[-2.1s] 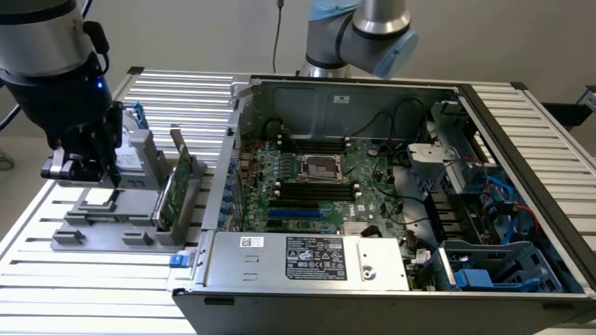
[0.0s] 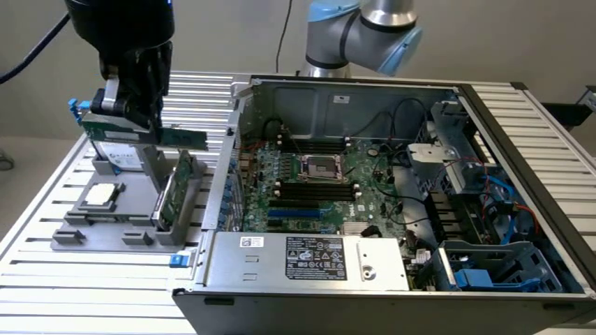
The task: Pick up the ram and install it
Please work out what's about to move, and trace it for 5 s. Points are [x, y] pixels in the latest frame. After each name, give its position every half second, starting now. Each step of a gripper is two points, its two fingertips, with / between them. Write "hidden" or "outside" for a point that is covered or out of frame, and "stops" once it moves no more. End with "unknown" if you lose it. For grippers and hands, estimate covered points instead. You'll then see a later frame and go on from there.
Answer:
green RAM stick: [144, 136] [158, 125] [173, 115] [195, 113] [216, 113] [238, 112] [259, 112] [273, 111] [285, 111] [296, 111] [308, 111]
gripper: [155, 136]/[154, 139] [167, 124]/[166, 127] [183, 115]/[182, 118] [204, 114]/[203, 116] [225, 113]/[224, 115] [246, 113]/[245, 115] [267, 113]/[266, 115] [288, 113]/[287, 115] [305, 110]/[306, 112] [313, 110]/[313, 113] [318, 111]/[318, 113]

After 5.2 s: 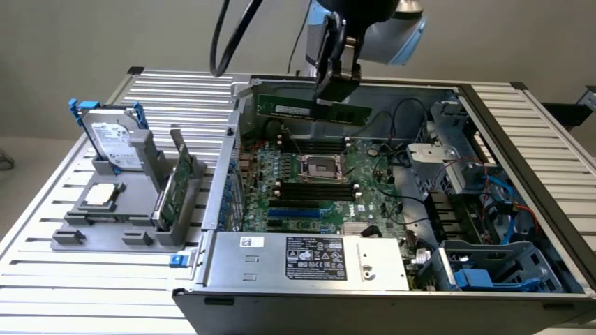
green RAM stick: [313, 111] [317, 111] [320, 115] [320, 117] [320, 117] [325, 117] [329, 119] [333, 123] [333, 126] [331, 130] [331, 133]
gripper: [319, 111]/[319, 113] [323, 112]/[323, 114] [326, 115]/[326, 117] [325, 118]/[326, 121] [325, 118]/[325, 120] [327, 115]/[327, 117] [334, 118]/[334, 120] [337, 122]/[337, 124] [336, 126]/[336, 128] [335, 130]/[335, 132] [334, 133]/[334, 135]

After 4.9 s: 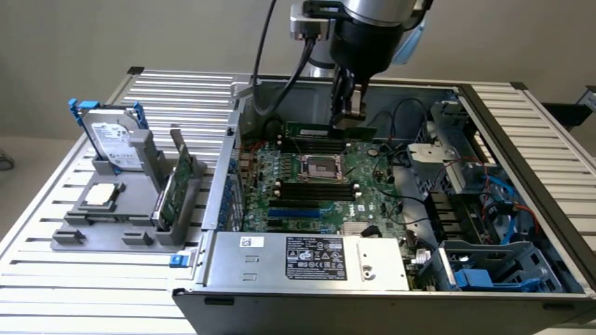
green RAM stick: [331, 132] [331, 136] [331, 141] [331, 145] [329, 149] [327, 153] [324, 157] stops
gripper: [334, 132]/[334, 134] [333, 136]/[333, 138] [333, 140]/[333, 142] [334, 144]/[334, 146] [334, 149]/[334, 151] [333, 153]/[333, 155] [330, 157]/[330, 158] [325, 159]/[325, 160] stops

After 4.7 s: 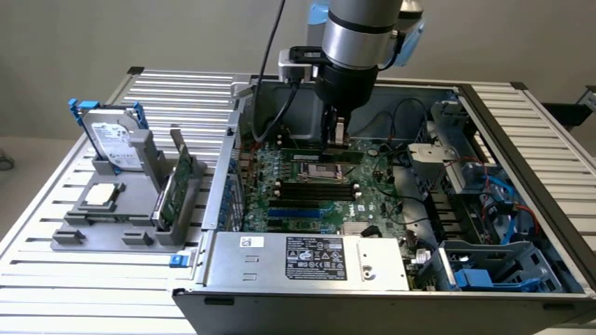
green RAM stick: [321, 157] [321, 157] [321, 160] [321, 164] [321, 167] [320, 171] [319, 174] [319, 177] [319, 180] [319, 183] [319, 186]
gripper: [324, 157]/[324, 158] [324, 157]/[324, 158] [324, 158]/[324, 160] [323, 162]/[324, 164] [323, 167]/[323, 169] [322, 171]/[323, 173] [322, 174]/[322, 176] [321, 178]/[321, 180] [321, 181]/[321, 183] stops

